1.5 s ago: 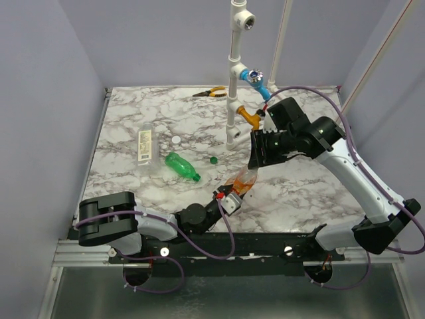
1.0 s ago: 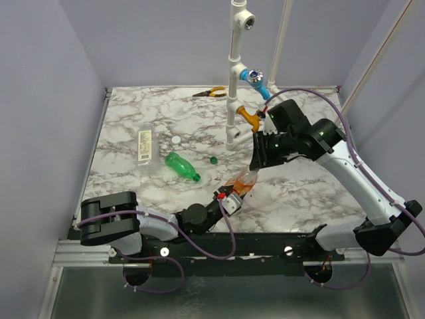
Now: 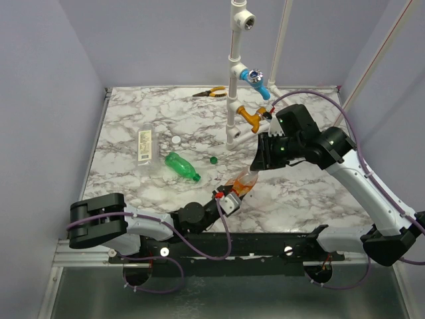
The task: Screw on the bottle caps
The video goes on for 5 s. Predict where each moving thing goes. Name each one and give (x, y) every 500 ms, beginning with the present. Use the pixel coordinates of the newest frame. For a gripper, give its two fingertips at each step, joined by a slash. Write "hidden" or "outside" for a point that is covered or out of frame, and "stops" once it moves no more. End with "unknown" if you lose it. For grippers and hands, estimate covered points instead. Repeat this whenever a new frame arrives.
orange-labelled clear bottle: (242, 183) (244, 182) (245, 181) (245, 179) (242, 178) (239, 177) (241, 176) (244, 175) (247, 174) (246, 176) (245, 181)
robot's left gripper: (241, 184)/(247, 192) (243, 187)/(248, 195) (244, 186)/(250, 194) (245, 182)/(251, 190) (242, 179)/(248, 186) (240, 178)/(247, 185) (242, 176)/(249, 183) (245, 175)/(252, 181) (247, 174)/(254, 180) (245, 178)/(252, 185) (244, 183)/(250, 190)
robot's right gripper: (252, 168)/(257, 167) (254, 170)/(260, 169) (256, 170)/(261, 170) (258, 170)/(263, 170) (255, 164)/(260, 166) (253, 162)/(258, 165) (251, 159)/(259, 163) (250, 158)/(260, 163) (247, 155)/(265, 164) (252, 154)/(271, 158) (250, 159)/(264, 157)

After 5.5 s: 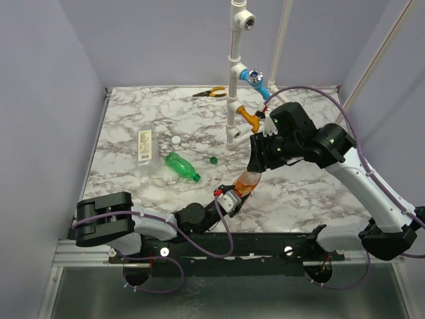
orange-labelled clear bottle: (245, 183) (245, 183) (246, 183) (243, 181) (240, 179) (237, 177) (236, 176) (236, 176) (237, 176) (236, 177) (233, 174)
white cap with green print: hidden hidden hidden hidden (247, 161) (246, 160) (244, 159) (244, 159) (245, 159) (246, 158) (242, 154)
robot's left gripper: (244, 185)/(251, 192) (244, 185)/(250, 192) (244, 185)/(250, 193) (244, 183)/(250, 190) (241, 180)/(248, 187) (236, 178)/(243, 185) (235, 177)/(242, 183) (235, 177)/(242, 184) (236, 177)/(243, 184) (236, 178)/(243, 184) (232, 173)/(240, 179)
robot's right gripper: (248, 169)/(258, 165) (250, 170)/(259, 167) (253, 170)/(259, 168) (254, 168)/(260, 167) (249, 164)/(255, 164) (244, 162)/(248, 163) (243, 161)/(249, 162) (243, 160)/(250, 162) (246, 159)/(253, 160) (247, 158)/(253, 160) (242, 152)/(248, 154)

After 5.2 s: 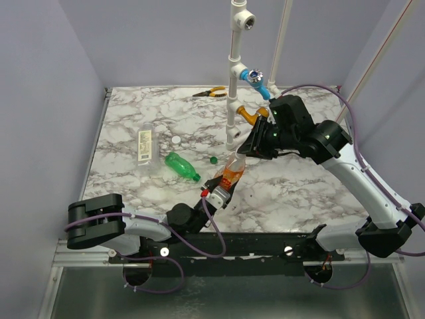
orange-labelled clear bottle: (231, 173) (230, 173) (230, 172) (230, 171) (230, 171) (230, 171) (236, 176) (242, 180) (246, 183) stops
white cap with green print: (240, 152) (240, 152) (240, 152) (239, 150) (239, 150) (240, 150) (247, 155) (255, 161) (258, 164) stops
robot's left gripper: (231, 171)/(239, 178) (230, 171)/(238, 178) (230, 171)/(238, 177) (230, 171)/(238, 177) (230, 171)/(238, 177) (231, 171)/(238, 177) (236, 174)/(243, 181) (244, 176)/(251, 184) (248, 181)/(254, 188) stops
robot's right gripper: (241, 150)/(247, 153) (241, 150)/(247, 153) (241, 149)/(248, 153) (242, 148)/(251, 151) (243, 142)/(253, 144) (243, 145)/(257, 144) (246, 157)/(261, 156) (255, 161)/(271, 160) (255, 161)/(269, 160) (256, 160)/(267, 159) (257, 160)/(265, 159)

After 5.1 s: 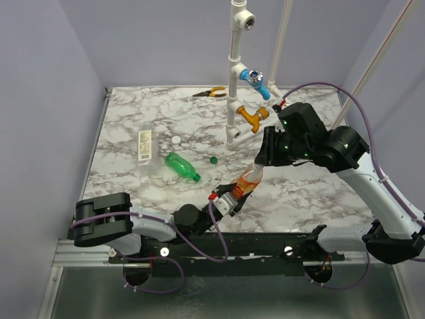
orange-labelled clear bottle: (246, 182) (245, 182) (242, 181) (240, 180) (239, 178) (237, 176) (239, 177) (239, 180) (239, 183) stops
robot's left gripper: (246, 182)/(253, 189) (245, 181)/(251, 188) (244, 179)/(251, 186) (244, 178)/(251, 186) (242, 175)/(249, 182) (240, 173)/(248, 179) (242, 173)/(250, 180) (242, 179)/(249, 186) (240, 182)/(247, 189) stops
robot's right gripper: (257, 160)/(264, 160) (257, 161)/(263, 162) (257, 160)/(263, 162) (258, 161)/(265, 164) (254, 156)/(261, 159) (250, 153)/(257, 157) (243, 156)/(257, 162) (242, 155)/(262, 163) (251, 159)/(269, 159) (248, 164)/(263, 160) (252, 161)/(267, 159)

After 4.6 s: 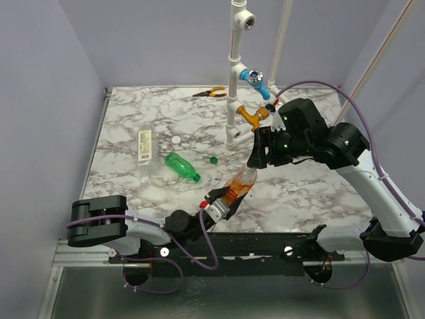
robot's right gripper: (248, 164)/(263, 160) (252, 161)/(268, 159) (254, 160)/(270, 159) (256, 162)/(271, 161) (254, 156)/(269, 156) (248, 164)/(261, 160) (249, 167)/(260, 163) (251, 172)/(261, 168) (251, 174)/(261, 171) stops

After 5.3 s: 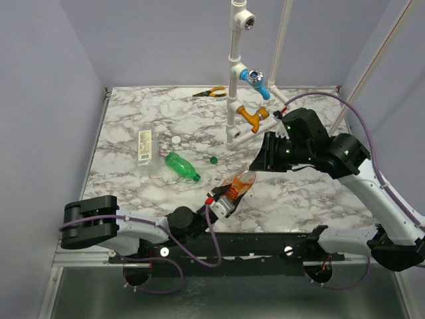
orange-labelled clear bottle: (238, 183) (238, 180) (237, 177) (235, 176) (232, 176) (227, 170) (218, 158) (224, 167) (231, 169) (248, 169) (254, 179)
white cap with green print: hidden hidden hidden (191, 140) (181, 132) (181, 132) (181, 132) (181, 132) hidden hidden hidden
robot's left gripper: (241, 182)/(247, 189) (242, 172)/(250, 179) (242, 172)/(250, 178) (230, 175)/(237, 181) (231, 178)/(237, 184) (234, 170)/(240, 175) (211, 149)/(213, 152) (221, 157)/(219, 158) (226, 159)/(225, 162) (190, 128)/(211, 122) (170, 137)/(189, 134)
robot's right gripper: (251, 168)/(256, 168) (241, 168)/(245, 170) (244, 164)/(249, 166) (267, 170)/(281, 174) (273, 165)/(286, 174) (248, 163)/(259, 171) (251, 161)/(261, 160) (233, 166)/(239, 159) (231, 167)/(233, 163) (251, 167)/(257, 165) (256, 178)/(263, 176)

